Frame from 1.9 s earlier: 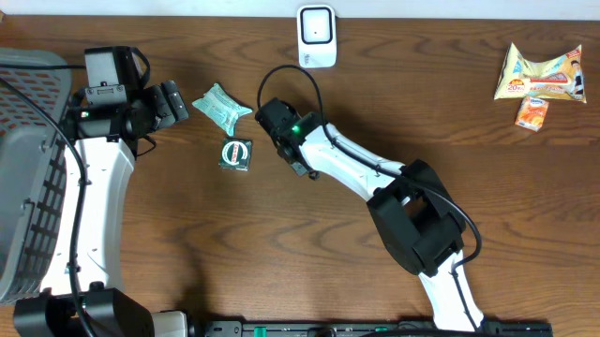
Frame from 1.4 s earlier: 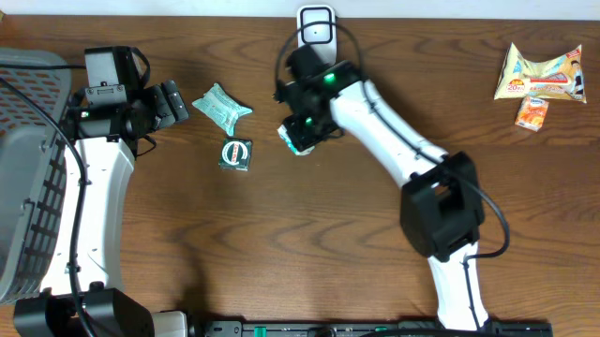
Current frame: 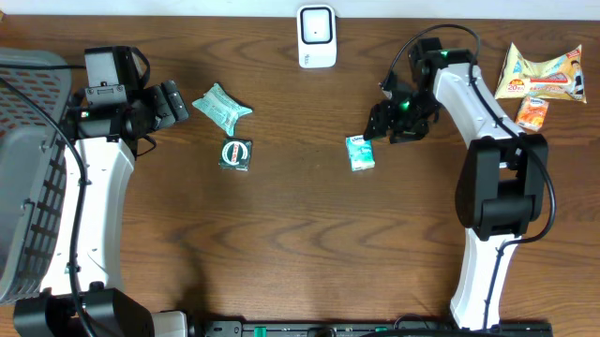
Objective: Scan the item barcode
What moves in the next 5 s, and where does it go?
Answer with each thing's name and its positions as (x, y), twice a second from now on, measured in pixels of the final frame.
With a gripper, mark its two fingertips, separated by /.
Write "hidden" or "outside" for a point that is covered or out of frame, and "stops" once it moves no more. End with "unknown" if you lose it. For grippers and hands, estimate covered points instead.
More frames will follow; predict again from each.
small teal tissue pack: (360, 153) (359, 153) (359, 153) (357, 149) (352, 128) (348, 107) (344, 90) (333, 96) (339, 85) (330, 61) (316, 35)
robot's right gripper: (366, 137)/(389, 140) (364, 145)/(376, 147) (359, 151)/(371, 154) (364, 153)/(364, 153) (351, 107)/(351, 107) (350, 92)/(350, 92) (349, 92)/(349, 92) (337, 97)/(337, 97) (350, 105)/(350, 105) (341, 24)/(341, 24) outside

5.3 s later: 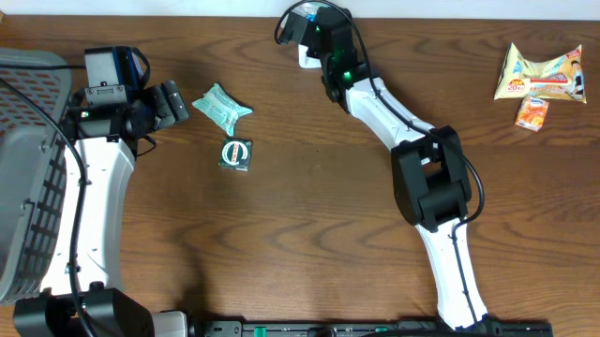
small teal tissue pack: (307, 20) (308, 22) hidden hidden (569, 110) (557, 113) (545, 115) (549, 120) stops
robot's right gripper: (321, 13)/(321, 13) (327, 21)/(327, 21) (443, 11)/(443, 11) (555, 93)/(555, 93) (582, 106)/(582, 107) (562, 122)/(562, 122) (538, 88)/(560, 107) (504, 24)/(524, 42) (330, 50)/(360, 53) (234, 124)/(270, 113) (234, 104)/(267, 93)

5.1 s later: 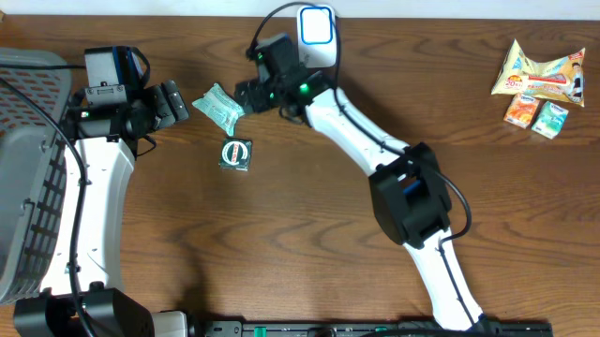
mint green wipes packet: (221, 109) (220, 109) (252, 121) (291, 137) (304, 142) (301, 144) (299, 145) (296, 147) stops
robot's right gripper: (238, 91)/(268, 81) (223, 112)/(251, 102) (247, 113)/(247, 113) (308, 131)/(318, 129) (308, 128)/(346, 110) (297, 118)/(325, 107) (300, 136)/(315, 132) (299, 136)/(299, 136) (346, 105)/(349, 106) (295, 140)/(312, 137) (293, 149)/(293, 149)

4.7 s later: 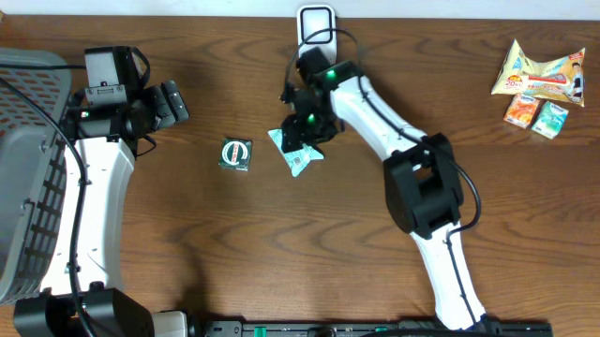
mint green wipes packet: (295, 147) (290, 150) (295, 141) (294, 142) (294, 142) (295, 147) (310, 143) (322, 140) (326, 140) (327, 135) (326, 124)
robot's right gripper: (285, 150)/(302, 145) (293, 147)/(293, 147) (315, 128)/(315, 128) (297, 118)/(312, 115) (283, 133)/(300, 127) (282, 142)/(284, 141) (294, 141)/(294, 141) (326, 130)/(343, 126) (314, 133)/(343, 124) (319, 137)/(319, 137) (325, 110)/(326, 110)

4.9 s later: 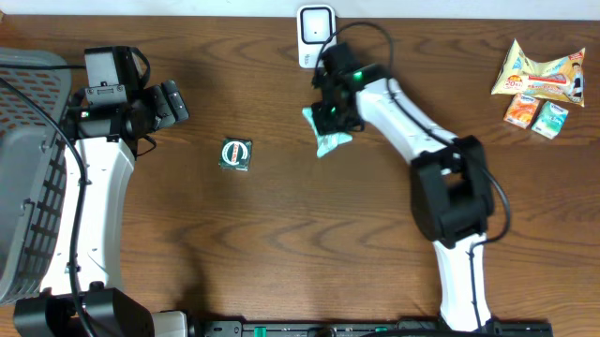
mint green wipes packet: (326, 129) (326, 104) (326, 85) (328, 89) (334, 86) (336, 82) (330, 80) (329, 81) (342, 91) (373, 120) (384, 129)
robot's right gripper: (322, 125)/(323, 124) (318, 85)/(319, 85) (321, 84)/(322, 84) (316, 89)/(317, 89) (325, 76)/(327, 76) (325, 79)/(326, 79) (318, 76)/(319, 76) (317, 76)/(319, 76) (339, 80)/(340, 80) (374, 118)/(375, 117) (376, 126)/(387, 123)

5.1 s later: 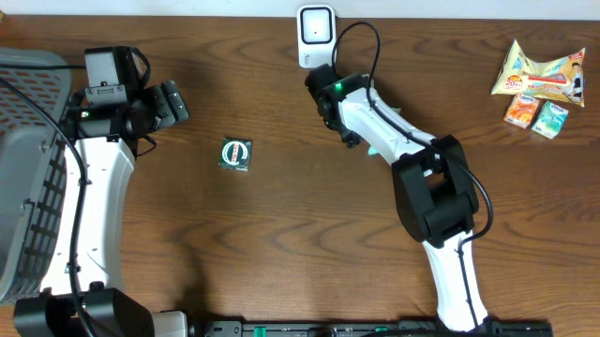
mint green wipes packet: (385, 130) (385, 130) (385, 130) (385, 130) (387, 129) (395, 123) (373, 115) (352, 129) (345, 140) (352, 150) (350, 154)
robot's right gripper: (372, 129)/(389, 124) (371, 116)/(404, 114) (389, 109)/(415, 120) (377, 125)/(393, 134) (385, 129)/(385, 129) (395, 124)/(395, 124) (379, 122)/(379, 122) (349, 145)/(356, 143) (328, 151)/(345, 145) (350, 130)/(369, 128) (352, 152)/(352, 152)

